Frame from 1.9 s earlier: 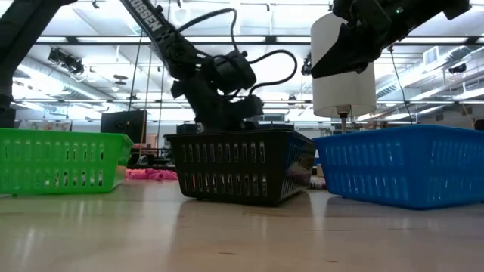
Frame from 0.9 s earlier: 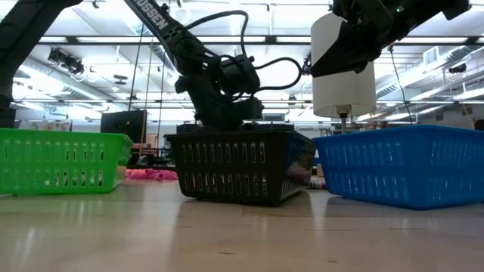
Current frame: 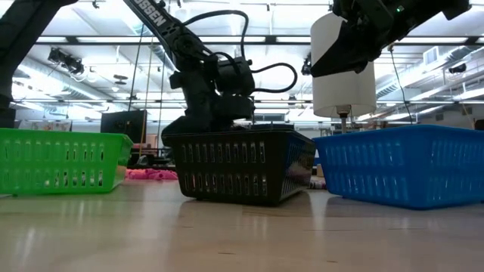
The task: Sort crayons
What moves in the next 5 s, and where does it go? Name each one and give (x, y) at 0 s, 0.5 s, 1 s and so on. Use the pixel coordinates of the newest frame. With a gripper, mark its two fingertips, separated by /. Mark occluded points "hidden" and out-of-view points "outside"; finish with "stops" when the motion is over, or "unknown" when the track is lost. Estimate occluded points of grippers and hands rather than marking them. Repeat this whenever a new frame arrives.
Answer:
dark gray crayon: hidden hidden (275, 107) (302, 61) (309, 42) (311, 31) (312, 21) (315, 8) (314, 28) (342, 62) (404, 80)
robot's left gripper: (223, 193)/(222, 194) (237, 157)/(236, 157) (276, 107)/(276, 107) (308, 53)/(308, 53) (313, 35)/(314, 35) (318, 6)/(318, 6) (318, 2)/(319, 1) (313, 31)/(316, 26) (285, 90)/(288, 92) (265, 113)/(267, 116) (265, 114)/(266, 117)
robot's right gripper: (311, 70)/(312, 73) (313, 68)/(313, 71) (311, 57)/(312, 59) (306, 23)/(308, 27) outside outside outside outside (311, 7)/(312, 7) (330, 43)/(330, 45) (410, 85)/(410, 88)

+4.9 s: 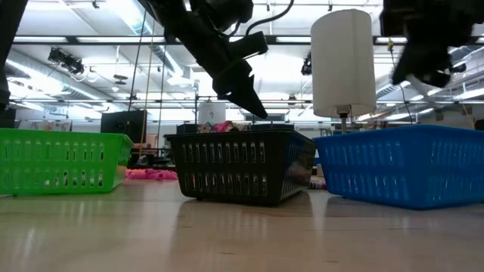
robot's left gripper: (265, 114)/(266, 117) (264, 115)/(265, 118) (265, 113)/(266, 117) (264, 114)/(265, 118) (265, 114)/(265, 118) (245, 104)/(243, 107) (217, 115)/(213, 118) (185, 97)/(181, 95) (179, 90)/(176, 93) (181, 82)/(182, 82) (181, 83)/(181, 83)
robot's right gripper: (391, 79)/(391, 81) outside outside outside outside outside (403, 63)/(404, 71) (354, 95)/(356, 99) (329, 127)/(333, 128) (335, 136)/(339, 138) (335, 135)/(339, 137)

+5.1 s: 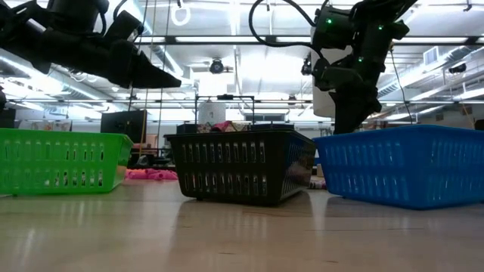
red crayon: hidden hidden hidden hidden hidden hidden (315, 94) (374, 87) (421, 97) hidden (405, 190)
robot's right gripper: (336, 135)/(340, 137) (316, 137)/(320, 139) (273, 154)/(278, 154) (267, 174)/(273, 173) (267, 177)/(267, 177) (267, 152)/(267, 153) (282, 97)/(282, 97) (361, 88)/(361, 89) (391, 89)/(390, 89) (389, 147)/(387, 148) (371, 110)/(366, 116)

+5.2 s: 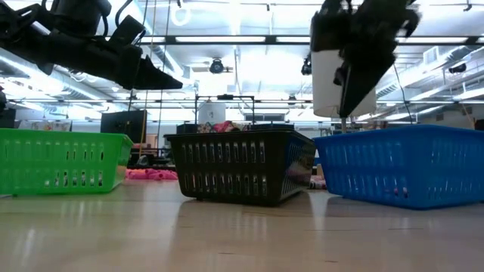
red crayon: hidden hidden hidden hidden hidden hidden (324, 101) (339, 120) (363, 151) (387, 182) (392, 188)
robot's right gripper: (345, 111)/(342, 115) (323, 156)/(322, 155) (314, 168)/(310, 166) (302, 166)/(299, 165) (304, 180)/(300, 178) (303, 179)/(303, 179) (304, 129)/(303, 129) (343, 105)/(342, 107) (388, 146)/(385, 148) (371, 128)/(367, 133) (317, 124)/(315, 126)

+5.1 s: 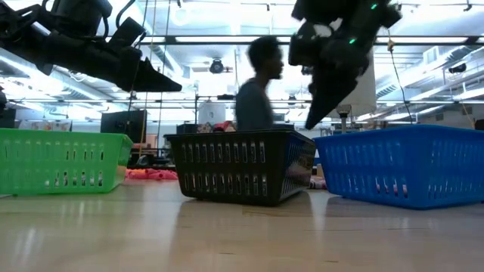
red crayon: hidden hidden hidden hidden hidden (268, 125) (291, 100) hidden hidden hidden hidden
robot's right gripper: (308, 126)/(307, 127) (282, 162)/(284, 161) (258, 169)/(262, 168) (260, 176)/(265, 176) (264, 175)/(265, 175) (265, 141)/(266, 142) (283, 93)/(283, 94) (338, 93)/(337, 94) (393, 117)/(392, 119) (400, 135)/(396, 142) (337, 121)/(335, 125)

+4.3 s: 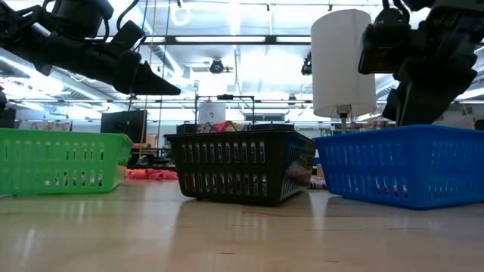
red crayon: hidden hidden hidden hidden hidden hidden hidden hidden (308, 107) (340, 80) hidden
robot's right gripper: (400, 138)/(397, 142) (359, 109)/(356, 116) (309, 136)/(309, 139) (301, 170)/(301, 169) (307, 178)/(306, 177) (310, 180)/(310, 179) (312, 180)/(312, 180) (309, 165)/(309, 165) (302, 106)/(302, 107) (329, 80)/(328, 81) (394, 106)/(393, 107)

